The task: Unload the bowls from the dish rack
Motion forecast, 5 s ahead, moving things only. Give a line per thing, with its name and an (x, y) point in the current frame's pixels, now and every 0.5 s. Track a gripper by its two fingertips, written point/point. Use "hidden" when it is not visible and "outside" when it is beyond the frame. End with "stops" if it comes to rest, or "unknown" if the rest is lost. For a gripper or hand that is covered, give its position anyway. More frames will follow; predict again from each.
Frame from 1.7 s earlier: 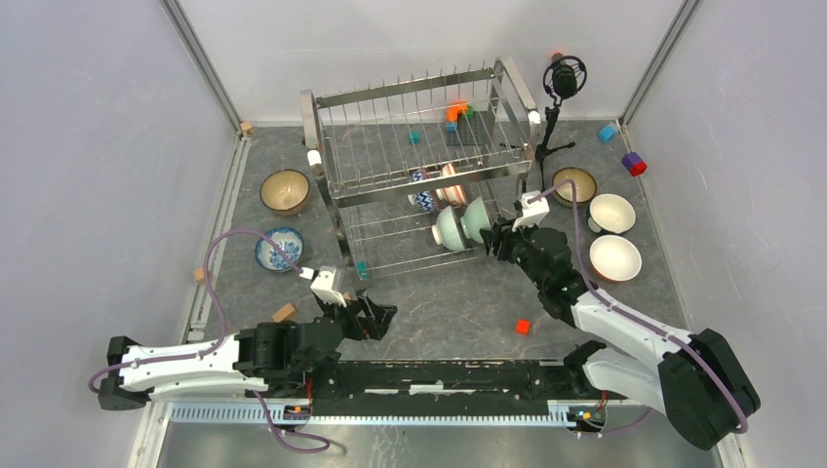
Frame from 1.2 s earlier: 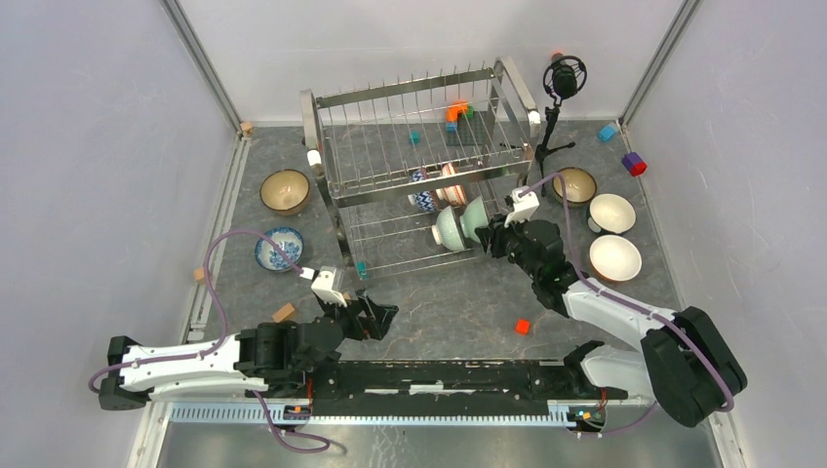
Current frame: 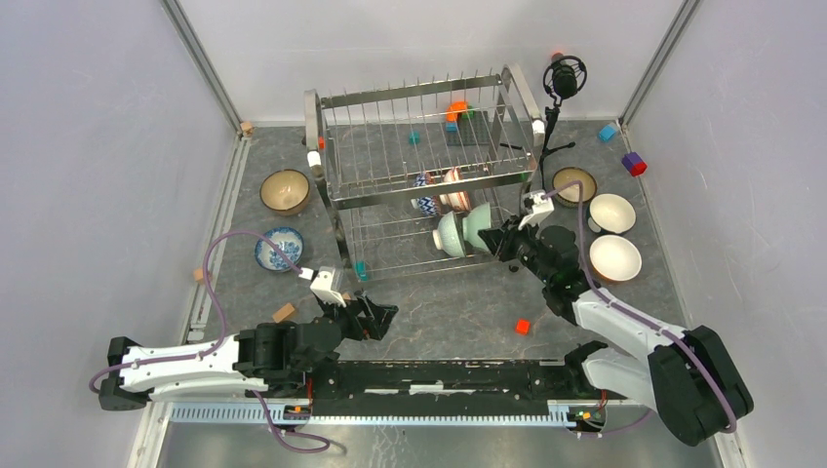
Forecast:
pale green bowl: (478, 226) (482, 229) (486, 231) (486, 232) (484, 232) (472, 250) (453, 280) (448, 302) (445, 329) (437, 355) (434, 370)
robot's left gripper: (366, 302)/(395, 306) (365, 303)/(394, 307) (365, 303)/(394, 307) (365, 303)/(394, 307) (361, 300)/(391, 305) (350, 300)/(382, 303) (355, 303)/(389, 309) (362, 304)/(396, 309) (366, 303)/(399, 312) (388, 313)/(417, 338) (405, 332)/(425, 357)
robot's right gripper: (482, 230)/(485, 229) (486, 231)/(488, 230) (491, 229)/(492, 229) (486, 228)/(486, 228) (490, 232)/(490, 231) (477, 259)/(478, 259) (453, 295)/(453, 294) (442, 321)/(442, 319) (442, 355)/(442, 353) (442, 386)/(442, 385) (442, 394)/(441, 393)

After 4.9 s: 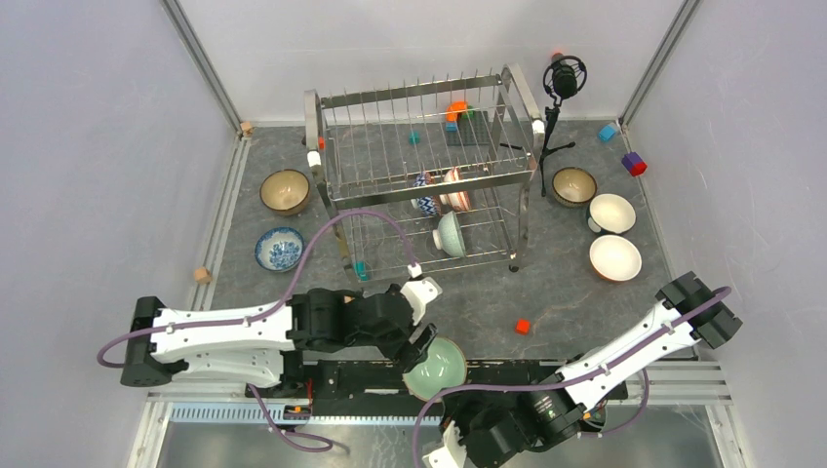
pale green bowl: (434, 370) (434, 370) (433, 371) (430, 368) (399, 346) (369, 326) (351, 319) (363, 318) (382, 321) (387, 322) (393, 324)
robot's left gripper: (403, 330)/(425, 356) (410, 340)/(424, 359) (420, 353)/(421, 354) (416, 353)/(417, 354) (397, 331)/(398, 332) (335, 316)/(337, 316) (311, 307)/(312, 307) (338, 324)/(339, 324) (363, 326)/(365, 326) (368, 328)/(369, 327) (371, 327)/(372, 327)
robot's right gripper: (442, 394)/(441, 393) (442, 395)/(441, 394) (440, 396)/(440, 395) (446, 408)/(431, 375) (416, 379)/(430, 331) (424, 348)/(450, 307) (419, 322)/(448, 294) (405, 303)/(430, 285) (400, 317)/(419, 301) (409, 311)/(420, 303) (410, 310)/(411, 309)

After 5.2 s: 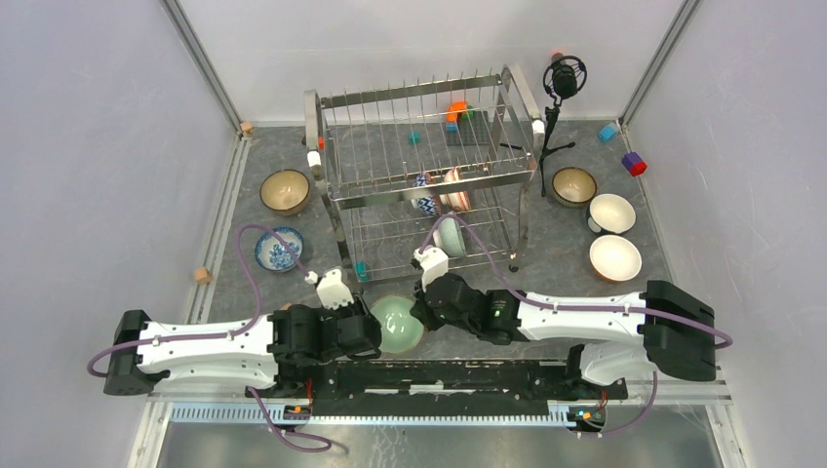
pale green bowl: (395, 325) (403, 327) (404, 328) (395, 323) (373, 311) (332, 273) (300, 242) (275, 219) (300, 273) (299, 283) (299, 290)
robot's left gripper: (364, 327)/(377, 323) (364, 325)/(375, 323) (372, 329)/(385, 328) (380, 328)/(380, 328) (347, 312)/(347, 312) (293, 282)/(293, 282) (266, 246)/(266, 246) (250, 230)/(250, 230) (281, 293)/(281, 293) (286, 306)/(286, 306) (291, 314)/(291, 314)
robot's right gripper: (414, 308)/(414, 308) (422, 311)/(422, 311) (423, 311)/(423, 311) (423, 313)/(423, 313) (411, 318)/(434, 296) (431, 332)/(451, 310) (428, 334)/(448, 312) (430, 335)/(449, 313) (436, 339)/(454, 317) stops

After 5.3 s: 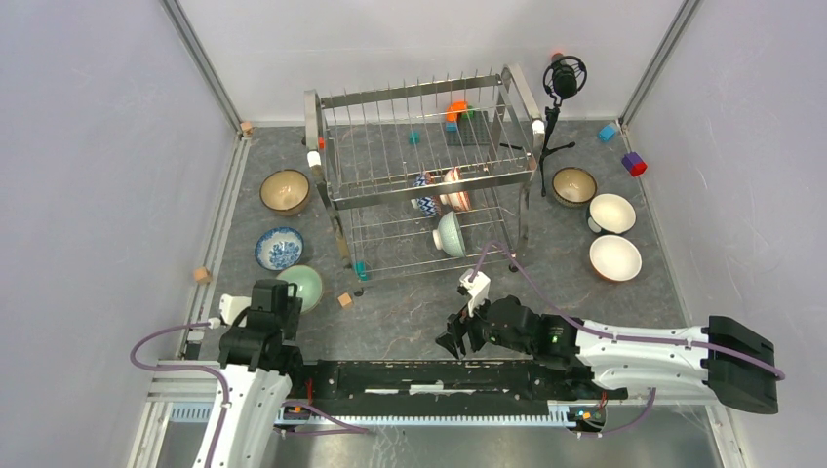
robot's left gripper: (293, 319)/(297, 302) (299, 314)/(309, 283) (284, 259)/(307, 235) (299, 250)/(326, 236) (297, 254)/(326, 238) (296, 254)/(326, 241) stops
robot's right gripper: (436, 339)/(455, 318) (438, 337)/(456, 316) (446, 312)/(468, 291) (459, 296)/(484, 276) (447, 255)/(478, 236) (449, 256)/(480, 236) (453, 233)/(483, 219) (450, 229)/(472, 219) (443, 237)/(458, 229) (447, 243)/(453, 240) (445, 239)/(448, 237)

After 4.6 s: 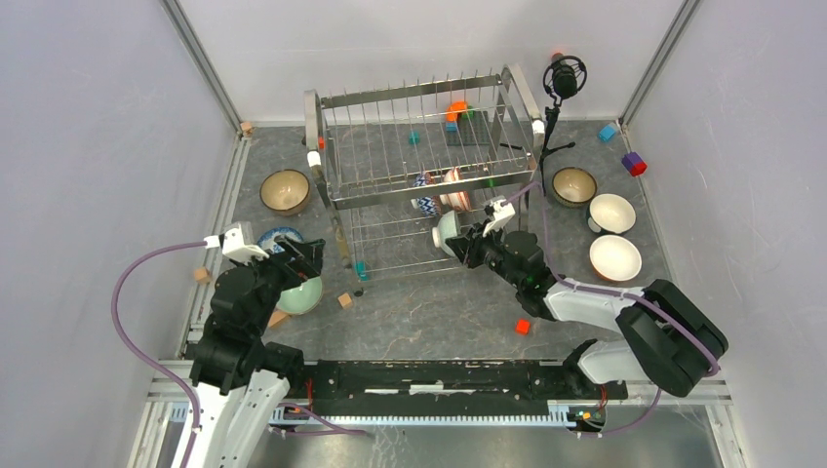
pale green bowl: (448, 234) (443, 238) (439, 241) (443, 256) (453, 285) (462, 312) (458, 317) (448, 317) (433, 322) (436, 334) (437, 342)
robot's left gripper: (291, 250)/(321, 240) (291, 250)/(321, 240) (274, 255)/(303, 239) (273, 259)/(300, 242) (322, 281)/(343, 270) (334, 285)/(354, 277) (345, 294)/(361, 284) (355, 303)/(374, 295) (366, 317)/(392, 318) (384, 320)/(414, 328) (395, 325)/(420, 335)
robot's right gripper: (447, 240)/(451, 238) (443, 238)/(445, 237) (435, 241)/(435, 241) (437, 259)/(437, 259) (431, 313)/(431, 313) (450, 331)/(450, 331) (447, 339)/(447, 339) (437, 339)/(437, 339) (424, 346)/(424, 346) (428, 361)/(428, 361) (432, 367)/(432, 367)

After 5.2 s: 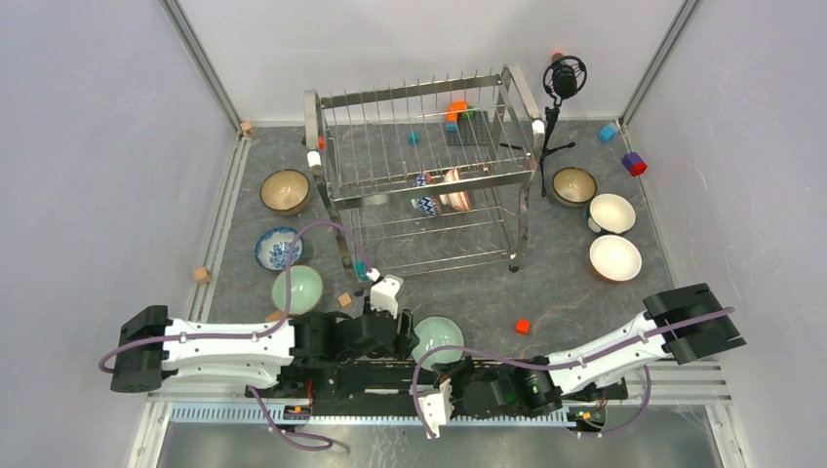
pale green bowl: (437, 344) (435, 345) (433, 346) (418, 345) (402, 335) (361, 301) (332, 286) (314, 270) (307, 259) (323, 279) (360, 304)
robot's left gripper: (395, 330)/(417, 339) (406, 334)/(417, 339) (415, 337)/(415, 337) (398, 336)/(398, 336) (386, 329)/(386, 329) (340, 299)/(340, 299) (299, 288)/(299, 288) (287, 271)/(287, 271) (280, 261)/(280, 261) (297, 282)/(297, 282) (344, 309)/(344, 309)
robot's right gripper: (433, 367)/(433, 367) (433, 368)/(433, 368) (430, 368)/(430, 368) (417, 384)/(421, 343) (431, 361)/(453, 324) (439, 358)/(463, 325) (437, 354)/(462, 323) (433, 357)/(457, 325) (430, 358)/(454, 326) (428, 358)/(452, 326) (421, 329)/(445, 307)

